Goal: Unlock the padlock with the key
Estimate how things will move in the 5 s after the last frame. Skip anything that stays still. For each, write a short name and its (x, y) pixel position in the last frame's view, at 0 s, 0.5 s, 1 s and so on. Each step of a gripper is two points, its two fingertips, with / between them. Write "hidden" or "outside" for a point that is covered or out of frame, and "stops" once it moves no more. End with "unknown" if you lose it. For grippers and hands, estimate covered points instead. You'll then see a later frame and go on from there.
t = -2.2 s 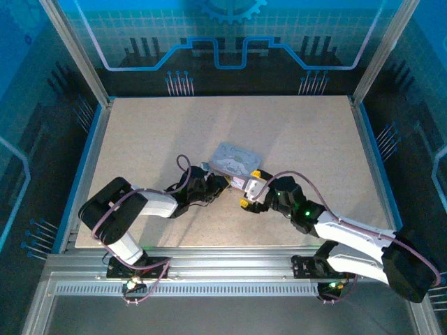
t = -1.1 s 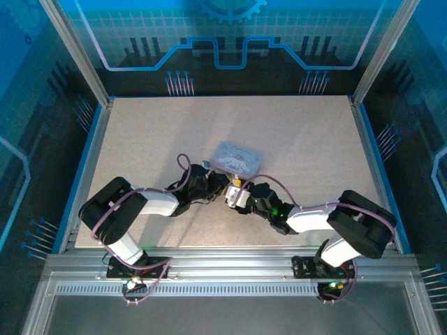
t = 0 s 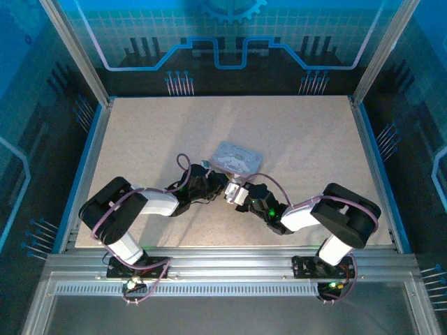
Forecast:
light blue and pink tin box: (235, 165) (236, 163) (236, 162) (236, 162) (238, 159) (239, 157) (240, 156) (241, 156) (241, 156) (240, 157) (237, 160)
robot's left gripper: (229, 182)/(230, 181) (229, 180)/(230, 179) (230, 183)/(231, 182) (231, 186)/(235, 181) (224, 183)/(230, 176) (211, 179)/(218, 172) (200, 173)/(210, 165) (206, 154)/(220, 147) (214, 157)/(226, 152) (215, 163)/(225, 159) (215, 169)/(225, 164)
robot's right gripper: (232, 187)/(232, 186) (232, 185)/(232, 185) (232, 188)/(232, 188) (233, 188)/(233, 188) (236, 187)/(236, 187) (242, 184)/(242, 184) (245, 185)/(248, 185) (250, 182)/(260, 182) (247, 186)/(259, 184) (242, 175)/(253, 174) (248, 177)/(258, 177)

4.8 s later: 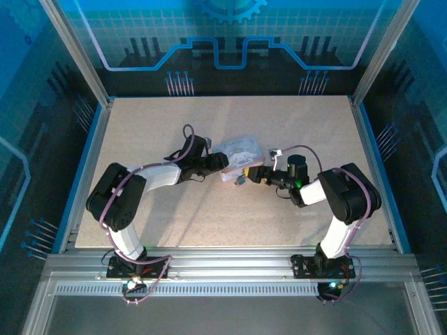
robot's right gripper: (246, 170)/(256, 170) (250, 178)/(260, 177) (249, 179)/(258, 179) (247, 179)/(255, 179) (243, 176)/(250, 176) (240, 177)/(246, 176) (238, 178)/(243, 177) (240, 179)/(242, 178) (241, 177)/(241, 177) (243, 176)/(243, 176) (248, 174)/(248, 174)

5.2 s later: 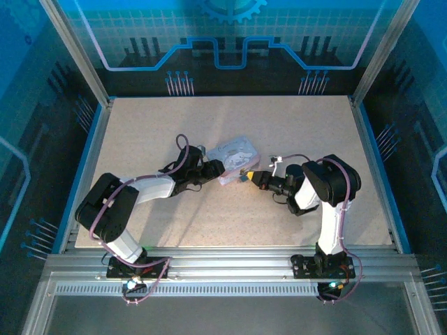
small blue padlock with key: (244, 177) (253, 179) (260, 186) (262, 198) (264, 210) stops
robot's left gripper: (212, 174)/(222, 169) (207, 177)/(221, 170) (187, 170)/(204, 163) (169, 172)/(188, 163) (168, 175)/(188, 166) (161, 165)/(181, 154) (143, 155)/(165, 144) (141, 160)/(165, 154) (143, 161)/(168, 159) (149, 157)/(172, 158) (146, 155)/(169, 155)
robot's right gripper: (249, 174)/(249, 174) (259, 175)/(259, 175) (265, 180)/(265, 180) (270, 204)/(270, 204) (267, 205)/(268, 206) (272, 178)/(278, 180) (298, 156)/(319, 160) (296, 165)/(319, 165) (288, 160)/(310, 157) stops

